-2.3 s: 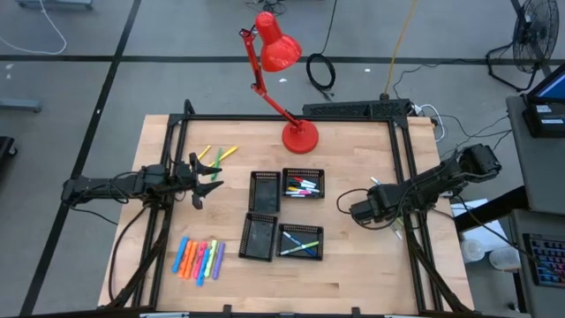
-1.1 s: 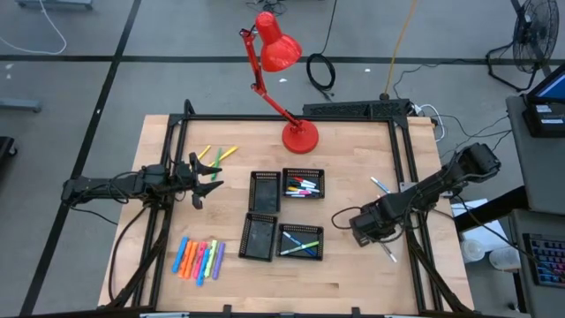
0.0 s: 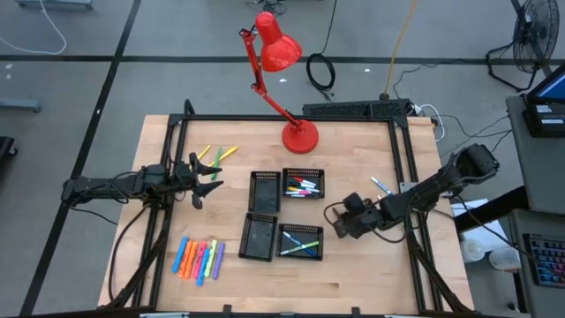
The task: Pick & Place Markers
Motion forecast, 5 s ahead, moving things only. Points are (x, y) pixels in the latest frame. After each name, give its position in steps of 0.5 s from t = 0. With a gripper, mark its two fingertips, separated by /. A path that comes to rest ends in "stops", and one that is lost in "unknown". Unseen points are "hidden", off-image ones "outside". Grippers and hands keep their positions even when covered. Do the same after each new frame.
white marker with dark cap: hidden (331, 219) (332, 220) (329, 221) (324, 221) (324, 222) (321, 216) (322, 217) (310, 229) (289, 248) (302, 245)
robot's right gripper: (338, 212)/(339, 212) (333, 205)/(333, 205) (325, 216)/(326, 215) (323, 229)/(324, 217) (328, 218)/(327, 208) (337, 220)/(336, 212) (340, 216)/(340, 215) (330, 216)/(330, 215) (320, 235)/(320, 234) (297, 251)/(297, 250) (308, 246)/(308, 244)

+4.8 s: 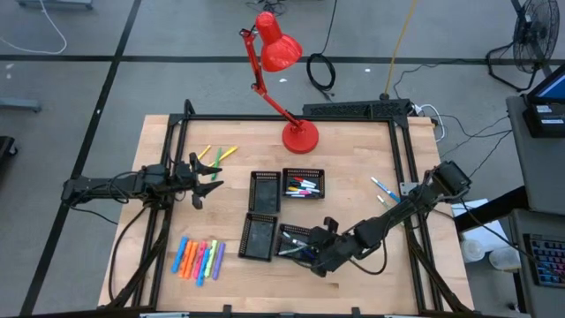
robot's right gripper: (304, 247)/(305, 246) (307, 247)/(308, 241) (330, 230)/(332, 224) (390, 209)/(395, 207) (384, 195)/(388, 195) (373, 200)/(381, 198) (377, 202)/(386, 201) (373, 195)/(382, 193) (383, 219)/(383, 219) (386, 181)/(386, 181) (396, 199)/(396, 199)

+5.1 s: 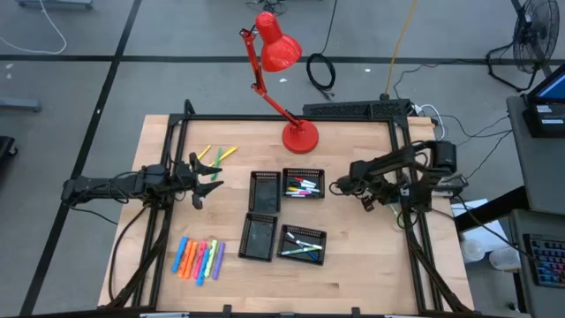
white marker with green cap: (395, 210) (343, 251) (323, 270) (318, 269) hidden (320, 269) (321, 269) hidden hidden (301, 262) (299, 255)
robot's right gripper: (394, 200)/(394, 200) (385, 195)/(385, 195) (327, 194)/(327, 194) (322, 252)/(322, 252) (293, 295)/(290, 282) (310, 290)/(307, 278) (319, 285)/(316, 275) (324, 279)/(321, 273) (323, 278)/(323, 277) (309, 280)/(309, 278) (288, 243)/(288, 241)

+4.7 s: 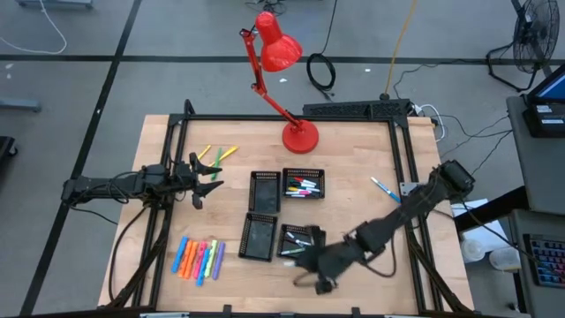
white marker with green cap: (301, 262) (298, 251) stops
robot's right gripper: (295, 265)/(295, 264) (292, 243)/(292, 241) (293, 246)/(294, 241) (311, 252)/(312, 246) (354, 196)/(357, 192) (376, 188)/(389, 183) (370, 188)/(381, 184) (368, 184)/(379, 182) (362, 173)/(372, 172) (338, 179)/(345, 177) (364, 182)/(364, 182)

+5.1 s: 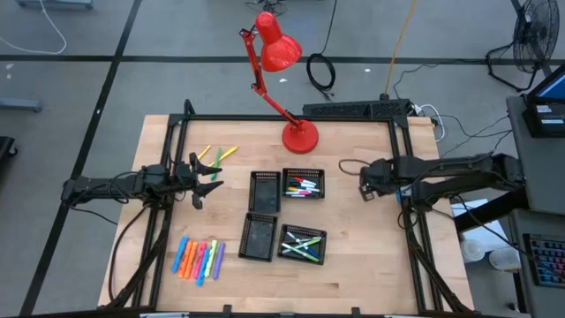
white marker with light blue cap: (395, 186) (395, 186) hidden (396, 186) (396, 186) (396, 186) (394, 193) (388, 197) (379, 196) (369, 204) (359, 213)
robot's right gripper: (377, 187)/(377, 187) (385, 206)/(385, 206) (404, 204)/(404, 204) (388, 203)/(388, 203) (393, 183)/(393, 183) (386, 164)/(386, 164) (397, 168)/(397, 168) (392, 175)/(392, 175) (382, 183)/(387, 181) (376, 192)/(386, 190) (355, 190)/(361, 186)

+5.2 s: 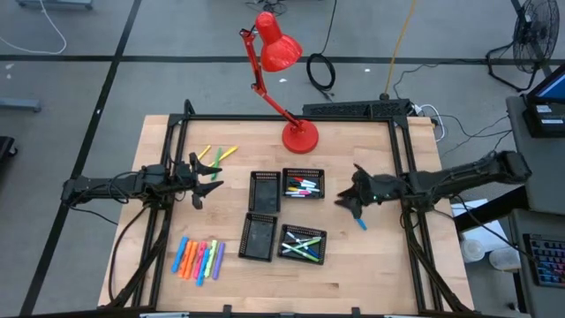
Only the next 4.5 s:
white marker with light blue cap: (355, 216) hidden (342, 219) (341, 219) (342, 212) (337, 198) (300, 210) (240, 219) (242, 223) (243, 223)
black mesh basket: (258, 237) (258, 237) (258, 237) (258, 237) (258, 237) (258, 237) (255, 237) (246, 237) stops
robot's right gripper: (335, 198)/(338, 192) (339, 219)/(343, 213) (348, 221)/(354, 216) (351, 214)/(355, 212) (352, 209)/(353, 208) (339, 196)/(339, 195) (316, 217)/(316, 216) (296, 241)/(296, 241) (279, 233)/(279, 233) (248, 234)/(251, 220)

